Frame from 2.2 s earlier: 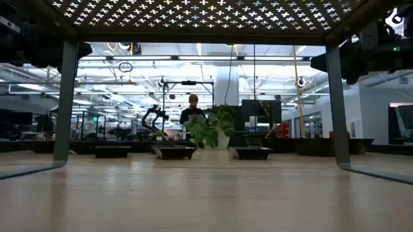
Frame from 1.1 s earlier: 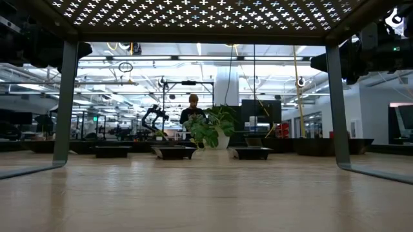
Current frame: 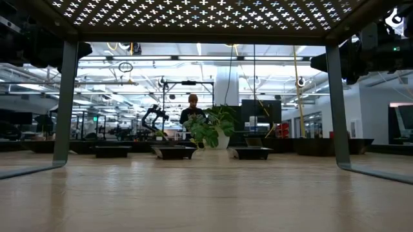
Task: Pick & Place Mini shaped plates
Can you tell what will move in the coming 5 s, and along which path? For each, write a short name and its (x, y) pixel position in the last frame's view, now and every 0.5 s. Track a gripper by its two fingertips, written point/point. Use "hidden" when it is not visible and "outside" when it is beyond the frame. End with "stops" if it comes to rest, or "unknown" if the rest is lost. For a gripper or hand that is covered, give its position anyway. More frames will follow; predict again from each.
robot's right gripper: (312, 71)/(312, 73) (312, 70)/(312, 73) (312, 70)/(312, 73) (312, 70)/(312, 73) (313, 52)/(312, 59) (304, 50)/(307, 62) (331, 108)/(339, 109) (345, 140)/(354, 137) (343, 145)/(350, 143) (341, 143)/(343, 143) (339, 143)/(339, 142)

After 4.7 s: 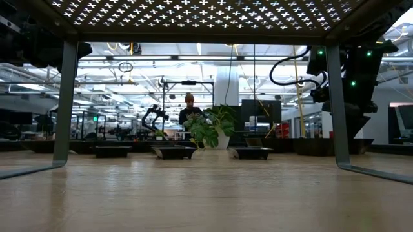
black mini plate: (349, 146) (343, 144) (332, 130) (323, 117) hidden hidden hidden hidden hidden hidden hidden
robot's right gripper: (341, 143)/(342, 143) (339, 142)/(339, 142) (329, 123)/(329, 123) (297, 75)/(297, 75) outside outside outside outside outside outside outside

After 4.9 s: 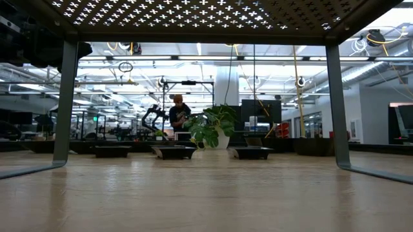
robot's right gripper: outside outside outside outside outside (302, 31)/(313, 32) (313, 105)/(324, 106) (320, 133)/(331, 133) (316, 135)/(328, 136) (316, 139)/(327, 141) (318, 140)/(325, 140)

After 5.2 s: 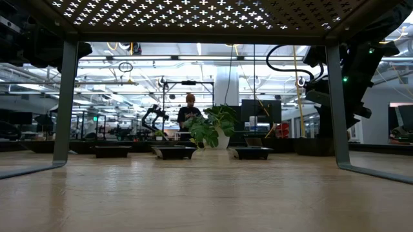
black mini plate: (317, 147) (317, 147) (317, 147) (317, 146) (310, 130) (302, 101) hidden hidden hidden hidden hidden
robot's right gripper: (319, 140)/(324, 140) (314, 138)/(319, 138) (315, 138)/(318, 138) (320, 139)/(320, 139) (312, 118)/(312, 118) (299, 75)/(299, 75) (282, 2)/(282, 2) outside outside outside outside

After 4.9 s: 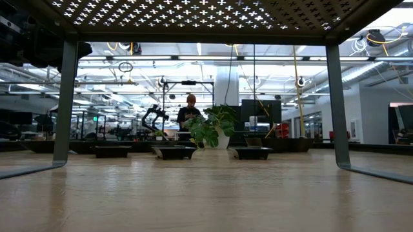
robot's right gripper: outside outside outside outside outside outside outside outside (280, 37)/(284, 38) (284, 90)/(293, 90) (295, 114)/(306, 113)

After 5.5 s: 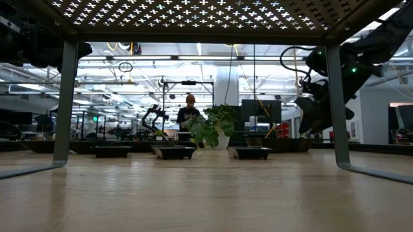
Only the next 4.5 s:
robot's right gripper: (300, 130)/(311, 130) (293, 126)/(304, 128) (291, 128)/(302, 129) (292, 138)/(302, 139) (296, 142)/(307, 142) (295, 141)/(304, 141) (296, 141)/(303, 141) (297, 141)/(302, 141) stops

